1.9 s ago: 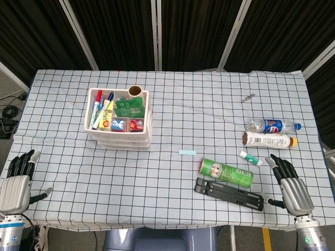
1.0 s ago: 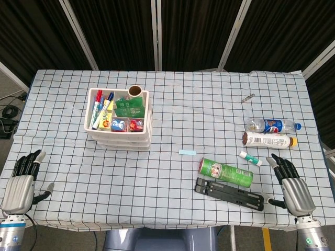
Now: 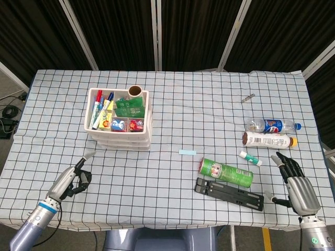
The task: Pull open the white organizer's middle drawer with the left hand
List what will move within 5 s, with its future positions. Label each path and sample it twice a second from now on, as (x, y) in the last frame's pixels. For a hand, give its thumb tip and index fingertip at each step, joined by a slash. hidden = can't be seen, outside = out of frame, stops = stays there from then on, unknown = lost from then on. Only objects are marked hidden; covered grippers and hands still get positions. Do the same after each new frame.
left robot hand: (84, 182)/(95, 152) (97, 172)/(99, 148) (106, 167)/(112, 143) (113, 163)/(123, 139) (118, 161)/(127, 139) (120, 163)/(128, 142) (119, 165)/(126, 145) (119, 165)/(124, 146) (116, 164)/(121, 146) (120, 162)/(128, 142) (123, 165)/(131, 144)

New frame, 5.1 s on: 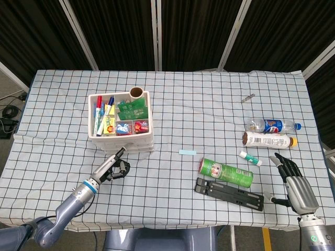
clear plastic drawer: (124, 137) (124, 139) (123, 140) (123, 140) (123, 140) (123, 140) (123, 140) (123, 142) (123, 149) (122, 153) (122, 153)
white ornament with black loop: hidden hidden hidden hidden hidden hidden hidden hidden (124, 150) (124, 156) (125, 157)
left robot hand: (123, 165)/(132, 144) (122, 170)/(128, 150) (116, 173)/(120, 153) (106, 185)/(120, 161) (94, 181)/(105, 154) (95, 170)/(105, 144) (105, 166)/(114, 143) (109, 167)/(117, 149) (111, 172)/(121, 157) (108, 174)/(118, 159) (104, 167)/(114, 150)

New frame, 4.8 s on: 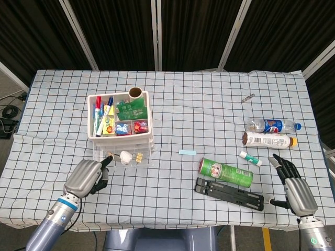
left robot hand: (105, 173)/(114, 155) (103, 158)/(115, 143) (111, 161)/(135, 129) (118, 161)/(134, 143) (124, 163)/(137, 151) (122, 163)/(136, 151) (122, 164)/(133, 152) (122, 164)/(133, 153) (123, 164)/(133, 155) (124, 164)/(133, 156) (122, 161)/(130, 152)
right robot hand: (263, 194)/(269, 157) (264, 194)/(269, 157) (264, 193)/(269, 157) (264, 193)/(269, 157) (267, 190)/(273, 155) stops

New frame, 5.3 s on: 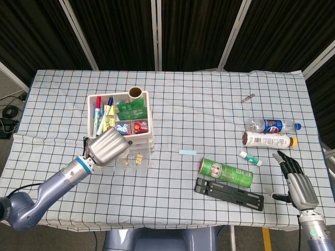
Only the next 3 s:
white ornament with black loop: (122, 152) (98, 144) (72, 153) (72, 157) (83, 156) (86, 156) (86, 156)
left robot hand: (119, 158)/(128, 148) (95, 150)/(99, 139) (71, 160)/(69, 150) (71, 163)/(68, 154) (81, 163)/(76, 147) (77, 173)/(69, 143) (68, 184)/(56, 149)

